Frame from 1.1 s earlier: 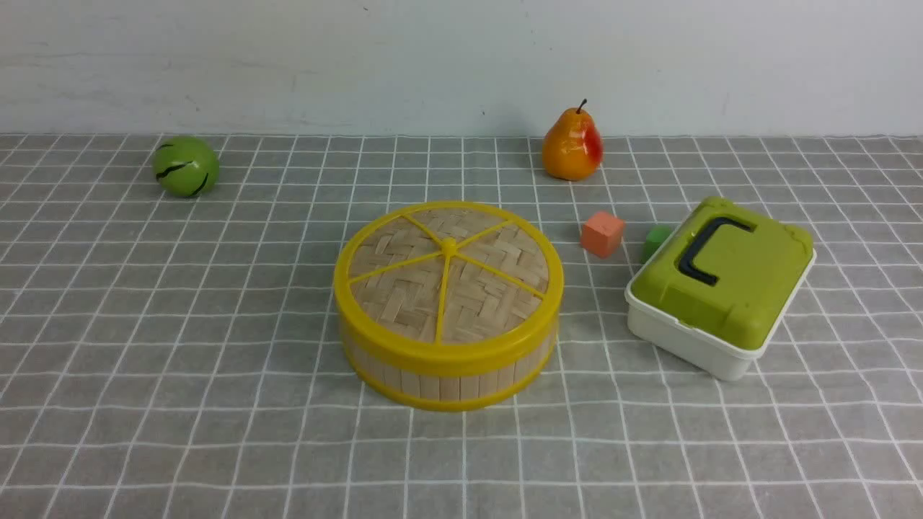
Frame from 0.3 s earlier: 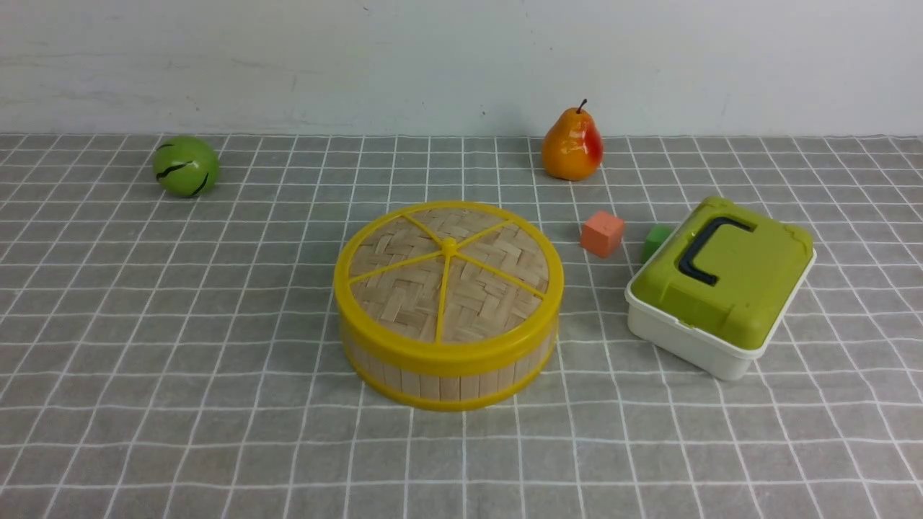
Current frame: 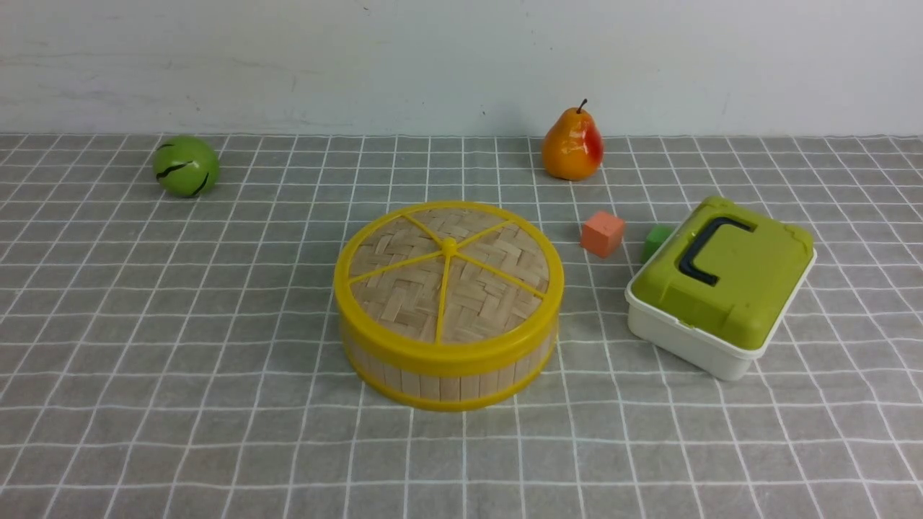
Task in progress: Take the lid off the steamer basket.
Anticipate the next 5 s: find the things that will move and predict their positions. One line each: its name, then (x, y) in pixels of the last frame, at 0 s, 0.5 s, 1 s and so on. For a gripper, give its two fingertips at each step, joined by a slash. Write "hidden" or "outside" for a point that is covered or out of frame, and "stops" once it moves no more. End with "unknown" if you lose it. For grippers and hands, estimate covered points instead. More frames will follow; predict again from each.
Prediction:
yellow-rimmed woven steamer lid: (448, 280) (448, 280) (448, 280) (448, 280) (448, 280) (448, 280) (448, 280) (448, 280) (448, 274) (358, 249) (191, 213)
robot's left gripper: outside outside outside outside (58, 126)/(58, 126) (311, 158)/(311, 158) (428, 184)/(457, 194) (437, 246)/(474, 262) (444, 245)/(455, 250) (409, 57)/(425, 61) (100, 65)/(118, 65)

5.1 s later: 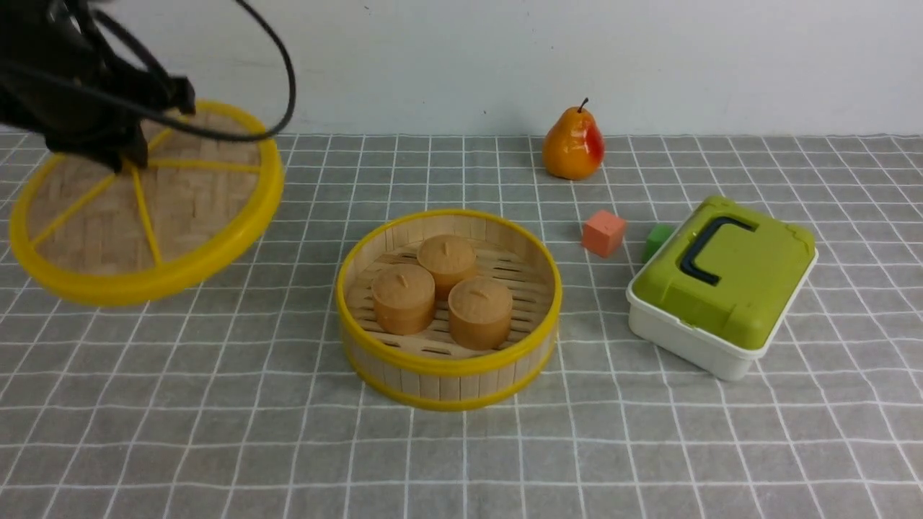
yellow-rimmed woven steamer lid: (147, 203) (195, 311) (197, 333) stops
robot's left gripper: (128, 158)/(144, 157) (182, 301)/(195, 300) (162, 232)/(197, 226) outside/(5, 81) outside outside outside stops

